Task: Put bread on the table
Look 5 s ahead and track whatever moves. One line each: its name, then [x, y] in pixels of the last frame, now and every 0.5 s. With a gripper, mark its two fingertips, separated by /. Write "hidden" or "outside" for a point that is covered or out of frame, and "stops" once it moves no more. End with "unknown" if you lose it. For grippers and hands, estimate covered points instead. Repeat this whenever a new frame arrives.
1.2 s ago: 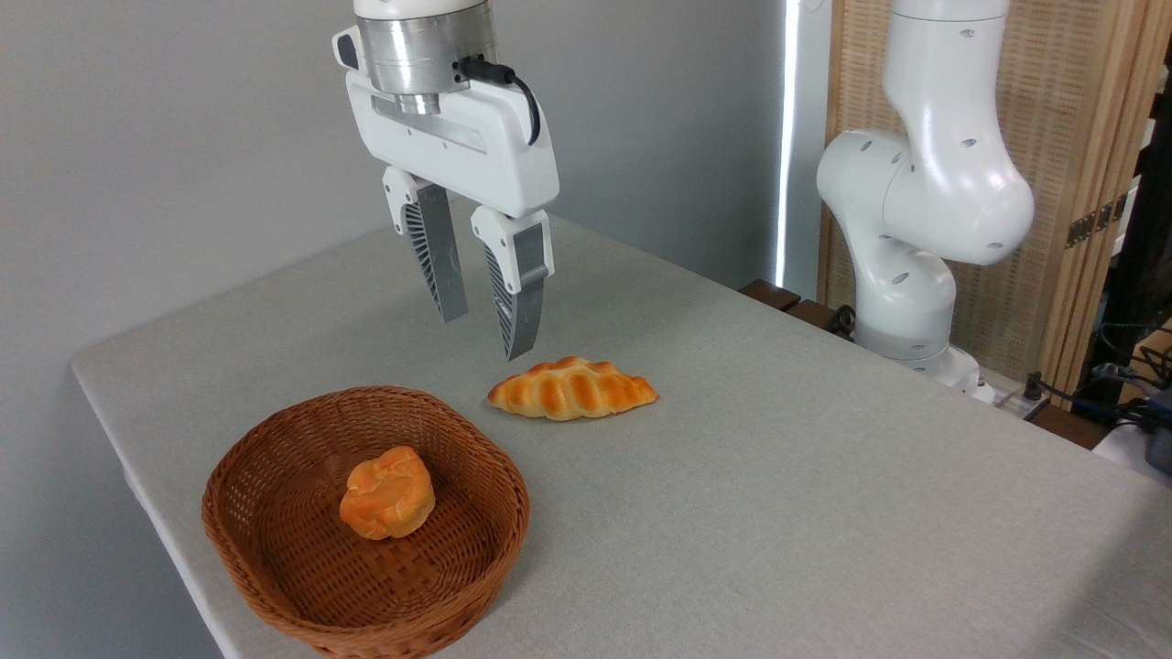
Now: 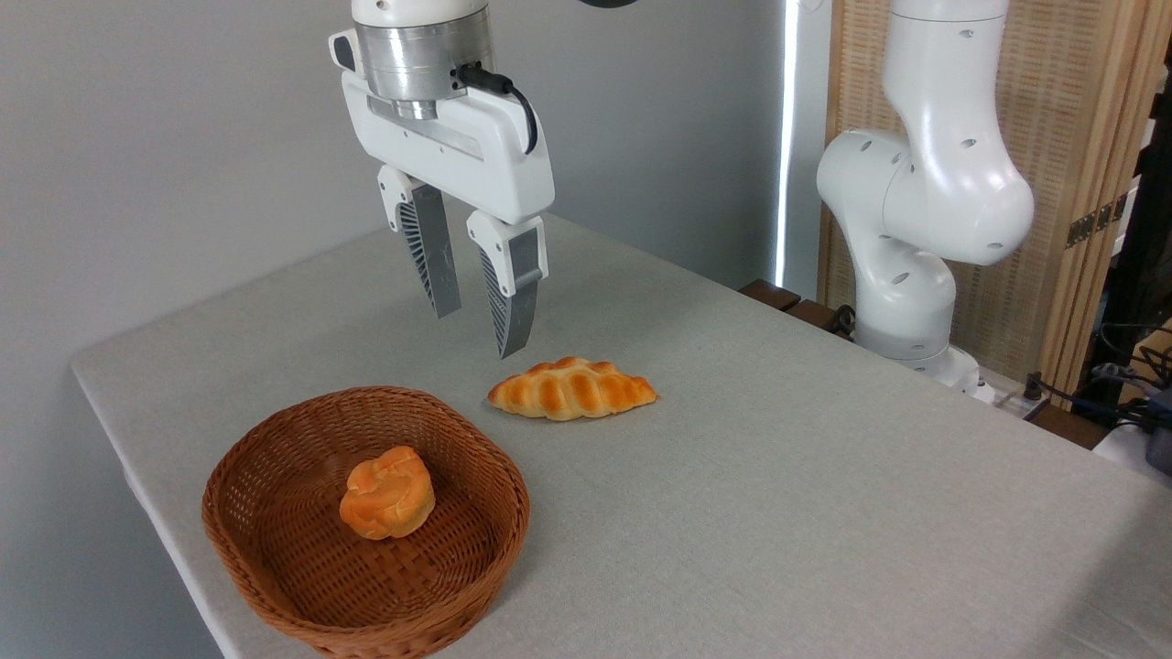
round orange bread roll: [386, 494] [386, 494] [386, 494] [386, 494] [386, 494] [386, 494] [386, 494] [386, 494] [386, 494] [394, 481] [416, 454]
robot gripper: [447, 313]/[511, 353] [403, 325]/[463, 373] [352, 368]/[408, 427] [361, 401]/[403, 459] [374, 428]/[407, 485] [386, 441]/[414, 498] [388, 447]/[412, 503] [389, 452]/[410, 508] [391, 458]/[407, 508] [399, 450]/[415, 490] [416, 422]/[440, 458]

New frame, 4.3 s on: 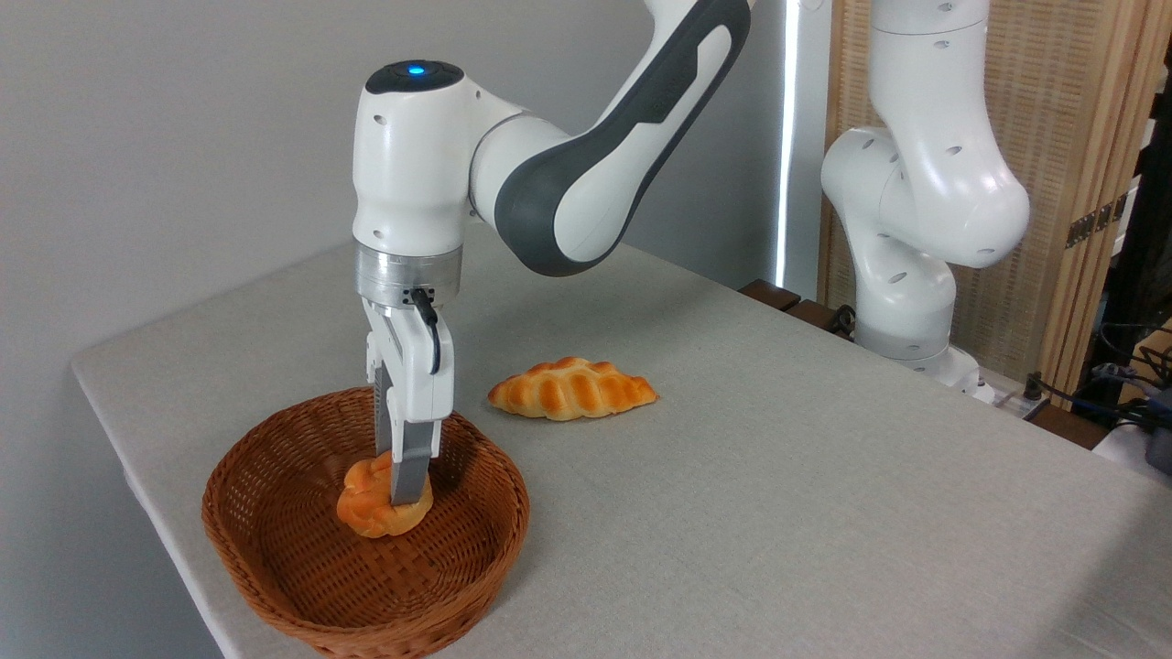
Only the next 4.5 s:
round orange bread roll: [385, 492] [407, 465] [429, 438] [493, 434] [566, 436] [625, 438] stops
robot gripper: [392, 461]/[405, 503] [409, 433]/[430, 471] [427, 405]/[455, 439] [487, 403]/[517, 436] [558, 408]/[589, 441] [613, 410]/[646, 445] [601, 400]/[645, 446] [554, 367]/[612, 420] [468, 325]/[535, 367] [425, 331]/[487, 368]

